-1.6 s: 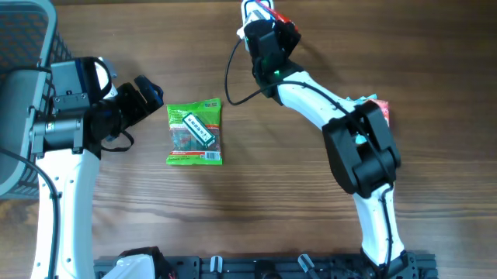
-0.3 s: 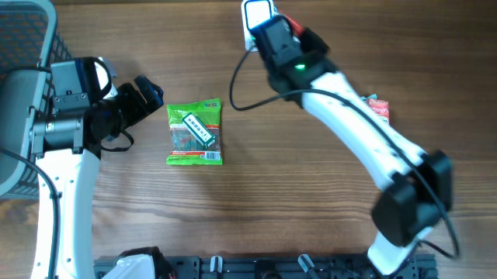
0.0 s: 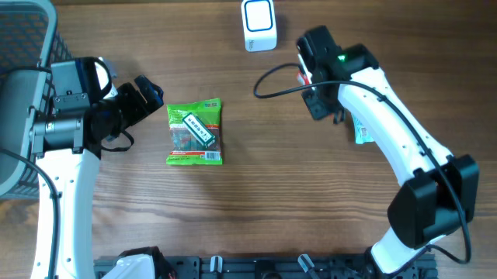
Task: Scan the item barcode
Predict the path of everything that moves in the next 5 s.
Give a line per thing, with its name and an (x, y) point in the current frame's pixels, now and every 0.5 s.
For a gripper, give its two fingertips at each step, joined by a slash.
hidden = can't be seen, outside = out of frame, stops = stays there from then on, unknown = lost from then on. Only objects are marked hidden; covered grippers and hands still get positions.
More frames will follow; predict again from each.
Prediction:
red stick packet: (310, 95) (320, 111) (326, 120) stops
slim green and white box: (198, 129) (198, 129) (198, 129) (198, 129) (198, 129) (198, 129) (206, 122) (237, 107) (239, 104) (241, 93) (238, 80)
robot's right gripper: (328, 109)/(329, 109) (325, 130)/(353, 122) (236, 118)/(259, 108) (190, 135)/(217, 115) (198, 143)/(213, 132) (201, 145)/(213, 136) (211, 133)/(218, 127) (250, 120)/(254, 116) (247, 122)/(248, 119) (255, 113)/(259, 109) (255, 96)/(259, 92)

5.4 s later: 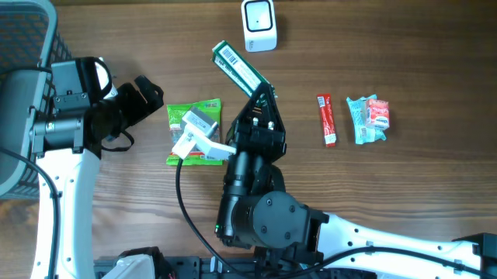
slim green and white box: (243, 71) (256, 61) (239, 96) (264, 57) (218, 10) (243, 11) (257, 12) (260, 15) (262, 25) (309, 76) (346, 119)
robot's right gripper: (261, 91)/(264, 86) (270, 83)/(272, 78) (253, 107)/(256, 101) (273, 71)/(279, 66) (228, 23)/(231, 21) (249, 17)/(249, 19) (262, 21)/(263, 24) (262, 25)/(263, 28) (266, 35)/(268, 38) (313, 91)/(319, 92) (322, 117)/(359, 115)

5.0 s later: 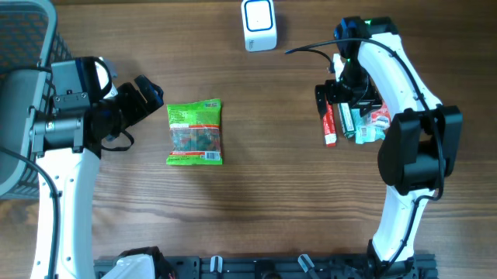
green candy bag: (194, 132) (194, 132) (194, 132) (200, 134) (223, 143) (220, 144) (259, 126) (263, 111) (259, 101) (269, 100) hidden
robot's right gripper: (322, 117)/(359, 115) (237, 85)/(269, 74) (186, 126)/(202, 100) (202, 136)/(216, 110) (229, 150)/(252, 131) (231, 141)/(234, 140) (283, 111)/(283, 111) (281, 106)/(282, 106) (277, 96)/(278, 96) (291, 84)/(292, 84) (239, 40)/(240, 38)

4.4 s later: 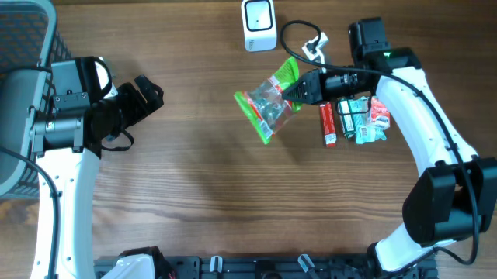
green candy bag: (269, 100) hidden hidden hidden hidden hidden (244, 14) (277, 68) (310, 122) stops
robot's right gripper: (285, 94)/(286, 94) (242, 50)/(243, 48) (225, 4)/(225, 2) outside outside (242, 1)/outside (238, 9)/(239, 8) (292, 72)/(294, 71) (292, 105)/(323, 82) (278, 65)/(311, 43) (339, 65)/(396, 30)

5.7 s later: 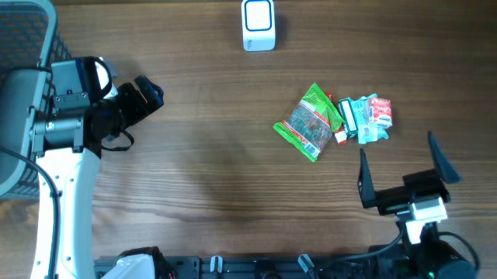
robot's left gripper: (128, 114)/(160, 91) (128, 114)/(160, 91) (128, 114)/(160, 91) (128, 114)/(160, 91) (93, 132)/(136, 118) (99, 186)/(141, 178) (79, 143)/(130, 152) (118, 136)/(156, 139) (130, 150)/(166, 146) stops
robot's right gripper: (364, 148)/(427, 131) (349, 145)/(389, 140) stops

